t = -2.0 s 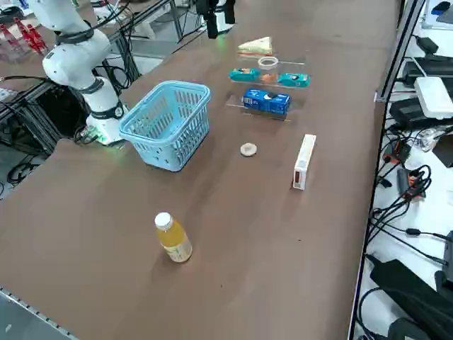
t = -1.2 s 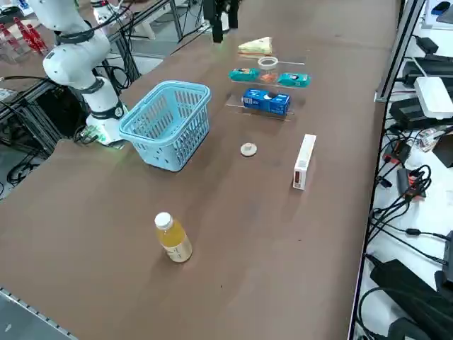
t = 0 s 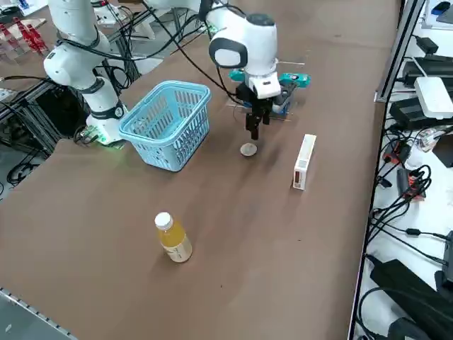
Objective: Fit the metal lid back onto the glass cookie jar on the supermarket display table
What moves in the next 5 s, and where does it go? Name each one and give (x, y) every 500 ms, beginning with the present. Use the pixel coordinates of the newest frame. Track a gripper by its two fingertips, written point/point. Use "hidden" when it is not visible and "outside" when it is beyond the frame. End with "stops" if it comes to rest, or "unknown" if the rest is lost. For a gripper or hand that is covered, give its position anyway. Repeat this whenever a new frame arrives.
round white metal lid: (248, 149) (248, 149) (248, 149) (248, 149) (248, 149) (248, 149) (249, 149) (249, 149) (249, 149) (253, 138) (261, 113)
gripper: (255, 139)/(266, 124) (248, 146)/(260, 131) (244, 147)/(255, 132) (244, 147)/(255, 133) (246, 150)/(257, 135) (244, 155)/(255, 140) (243, 155)/(254, 140) (243, 156)/(253, 141) (247, 152)/(250, 148) (249, 146)/(253, 142) (258, 114)/(261, 110)

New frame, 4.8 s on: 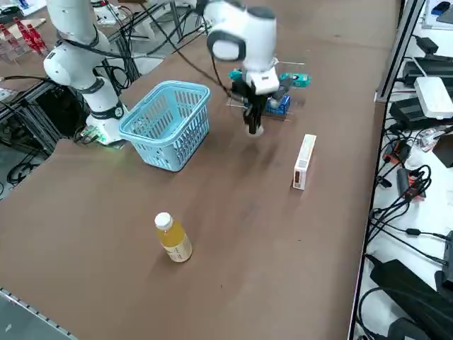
round white metal lid: (255, 130) (267, 96) (268, 73) (270, 59) (273, 53) (272, 53) (267, 59) stops
gripper: (253, 133)/(256, 128) (264, 98)/(268, 93) (269, 71)/(274, 67) (270, 54)/(275, 51) (273, 48)/(278, 46) (269, 56)/(274, 54) (265, 60)/(269, 58) stops

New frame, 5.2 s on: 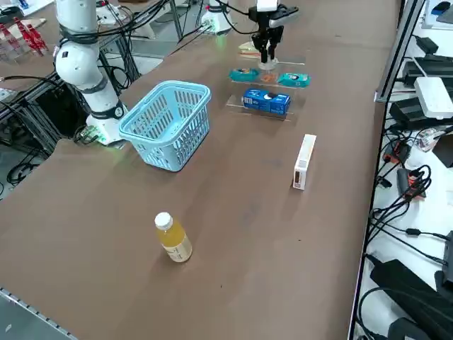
gripper: (266, 61)/(271, 59) (267, 62)/(271, 59) (266, 62)/(271, 60) (266, 62)/(271, 60) (265, 63)/(272, 59) (264, 62)/(273, 58) (267, 52)/(278, 47) (260, 44)/(273, 39) (241, 41)/(254, 35) (213, 31)/(227, 23) (194, 20)/(207, 10)

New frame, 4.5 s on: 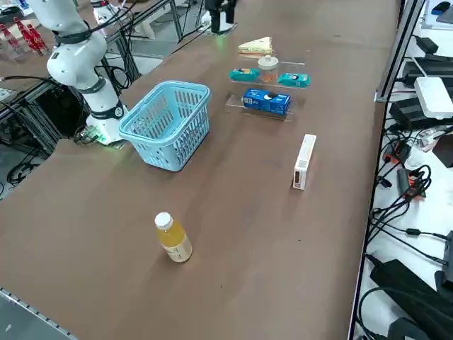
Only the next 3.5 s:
gripper: (213, 31)/(227, 23) (194, 20)/(207, 10) (188, 14)/(201, 2) (195, 14)/(208, 2) (202, 20)/(216, 6) (206, 23)/(221, 8) (211, 24)/(226, 10) (217, 27)/(232, 13)

